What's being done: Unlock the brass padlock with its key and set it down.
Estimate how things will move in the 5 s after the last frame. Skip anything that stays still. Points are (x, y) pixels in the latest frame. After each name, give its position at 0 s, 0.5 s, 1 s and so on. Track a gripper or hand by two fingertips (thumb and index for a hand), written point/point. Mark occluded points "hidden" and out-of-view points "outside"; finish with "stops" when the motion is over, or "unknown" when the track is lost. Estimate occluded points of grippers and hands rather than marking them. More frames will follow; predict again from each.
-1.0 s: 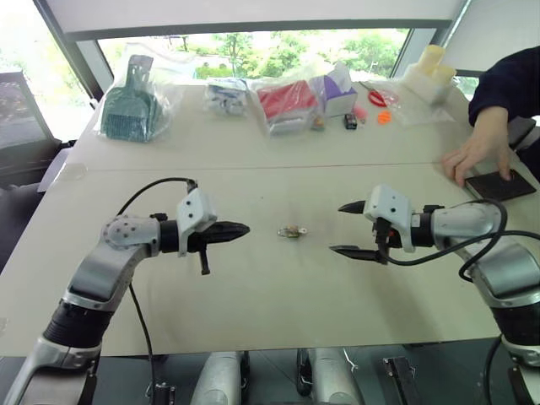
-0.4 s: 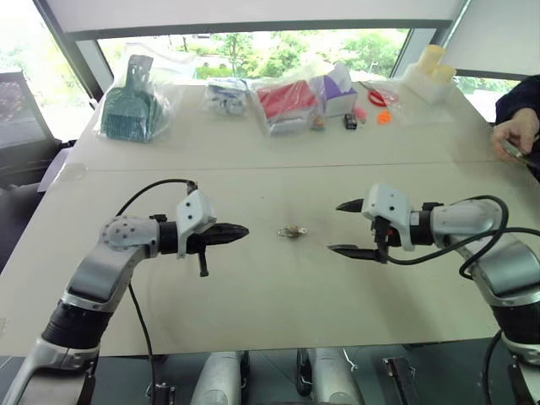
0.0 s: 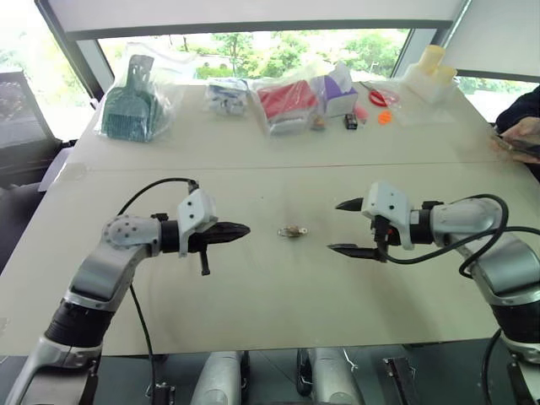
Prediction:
brass padlock with key: (292, 232) (292, 232) (292, 232) (292, 232) (280, 227) (261, 213) (263, 203) (265, 201) (266, 202) (265, 199) (265, 197)
left gripper: (251, 229)/(251, 231) (273, 218)/(278, 246) (289, 217)/(294, 251) (295, 220)/(299, 243) (283, 221)/(287, 232) (264, 207)/(266, 220) (266, 197)/(268, 210) (269, 195)/(270, 209) (271, 194)/(272, 209) (271, 191)/(272, 206) (270, 188)/(272, 202)
right gripper: (334, 208)/(327, 246) (332, 209)/(324, 247) (335, 216)/(326, 254) (334, 214)/(324, 252) (322, 205)/(313, 245) (294, 188)/(288, 230) (277, 187)/(276, 212) (274, 199)/(275, 202) (274, 199)/(274, 203) (270, 194)/(271, 200) (266, 190)/(267, 196)
human hand: (503, 136)/(506, 156) (508, 134)/(499, 145) (512, 133)/(517, 159) (515, 134)/(519, 155) (515, 134)/(518, 154) (515, 132)/(517, 154) (512, 132)/(515, 152) stops

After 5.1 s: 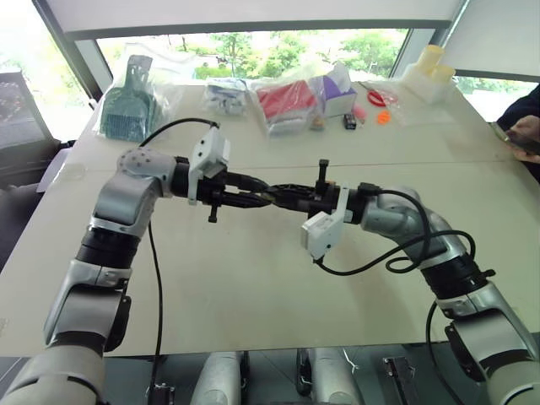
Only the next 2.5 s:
brass padlock with key: (265, 197) (264, 195) (264, 195) (265, 194) (274, 205) (284, 219)
left gripper: (270, 187)/(272, 202) (261, 165)/(265, 202) (258, 181)/(258, 185) (257, 198)/(258, 201) (253, 208)/(253, 211) (244, 223)/(244, 226)
right gripper: (265, 189)/(267, 196) (263, 187)/(267, 197) (264, 187)/(267, 197) (265, 186)/(268, 197) (273, 197)/(277, 208) (283, 211)/(286, 223)
human hand: (509, 132)/(512, 151) (512, 128)/(505, 144) stops

